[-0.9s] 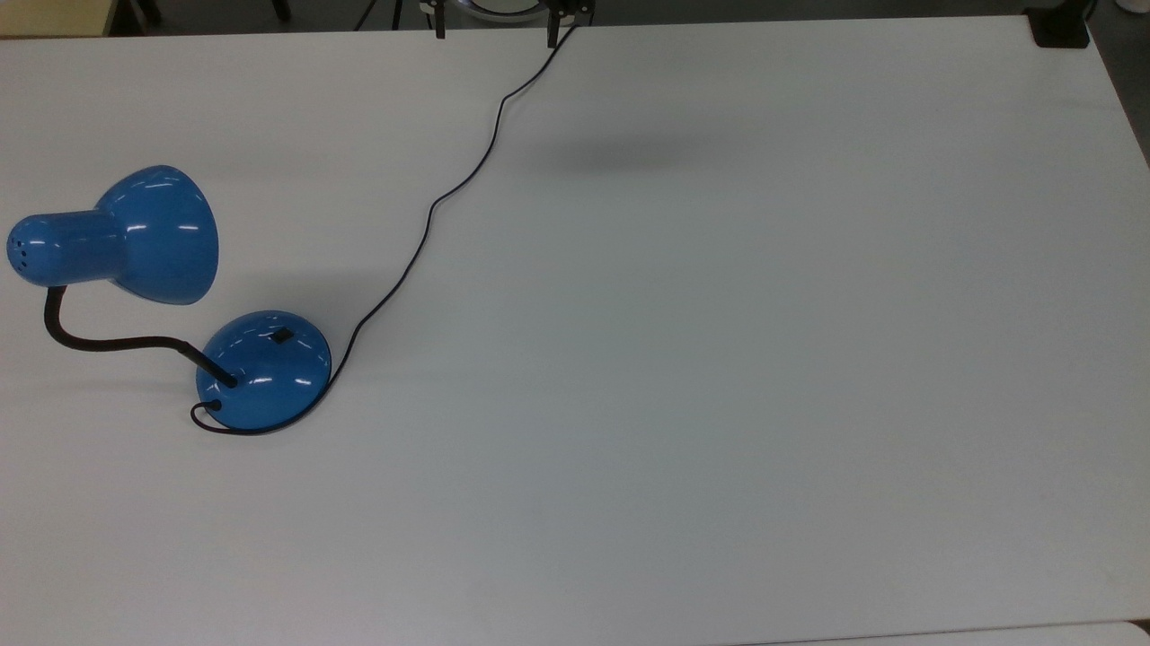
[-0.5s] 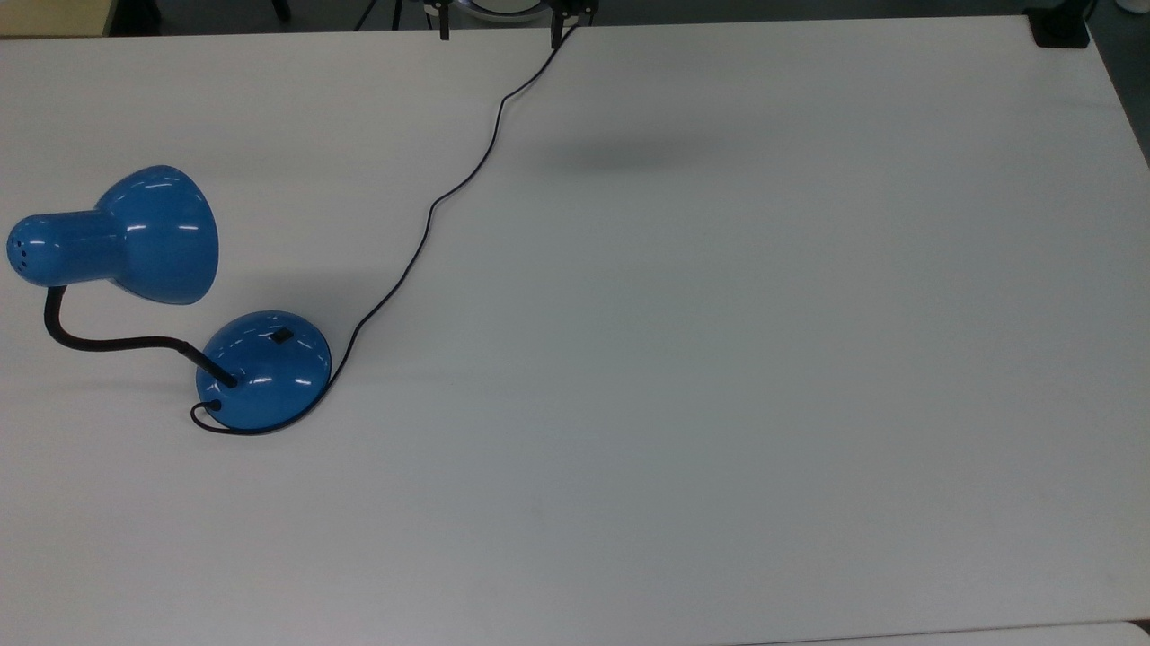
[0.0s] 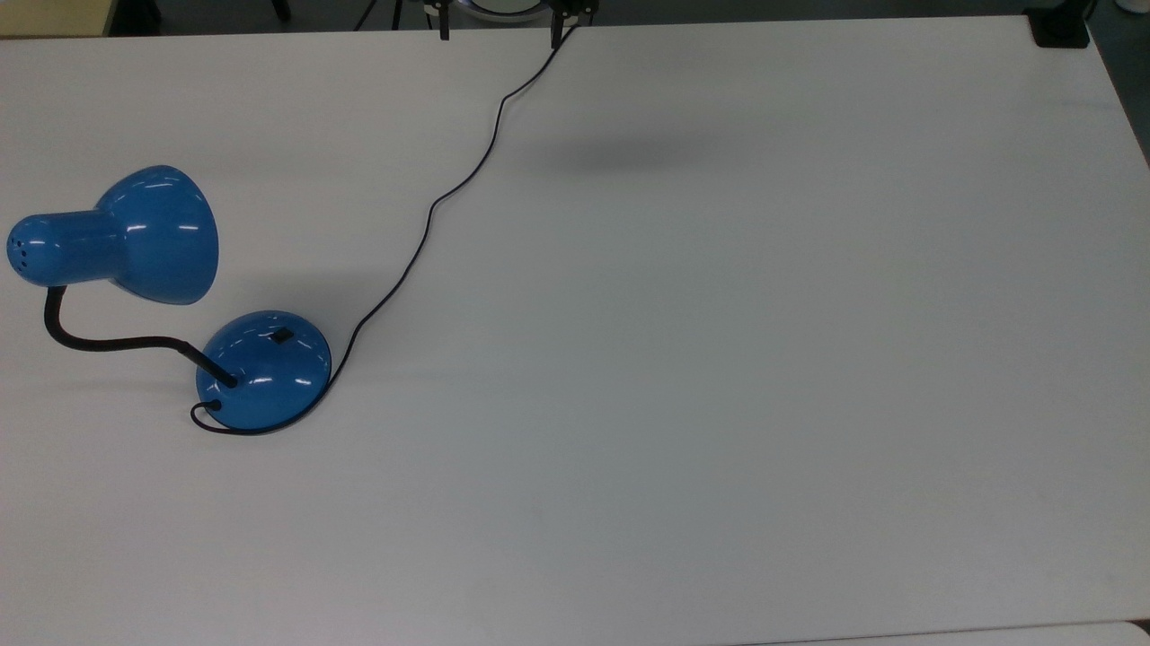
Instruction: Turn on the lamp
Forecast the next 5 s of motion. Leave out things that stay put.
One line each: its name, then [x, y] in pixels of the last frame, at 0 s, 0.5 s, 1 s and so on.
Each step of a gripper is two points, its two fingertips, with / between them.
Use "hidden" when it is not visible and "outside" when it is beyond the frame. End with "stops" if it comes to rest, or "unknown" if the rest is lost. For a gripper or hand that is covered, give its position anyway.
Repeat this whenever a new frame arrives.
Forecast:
gripper: [450, 31]/[551, 37] [464, 37]/[539, 42] [504, 46]/[505, 46] [461, 111]/[462, 111] [374, 206]/[375, 206] [329, 272]/[329, 272] [313, 313]/[313, 313] [287, 331]/[287, 332] [282, 336]/[282, 336] [275, 343]/[275, 343] [270, 342]/[271, 343]

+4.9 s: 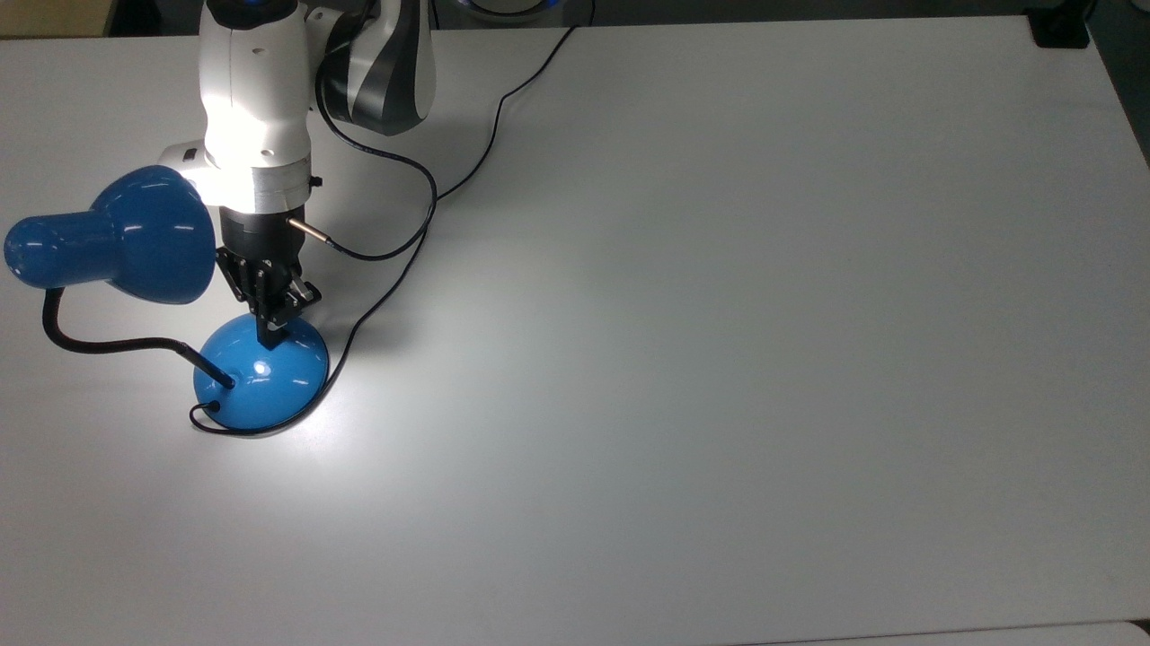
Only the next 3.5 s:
gripper: [271, 342]/[272, 343] [299, 334]/[300, 334] [421, 305]/[421, 305] [487, 231]/[488, 231] [510, 133]/[511, 133] [501, 63]/[511, 63] [468, 52]/[536, 57] [455, 34]/[555, 39]

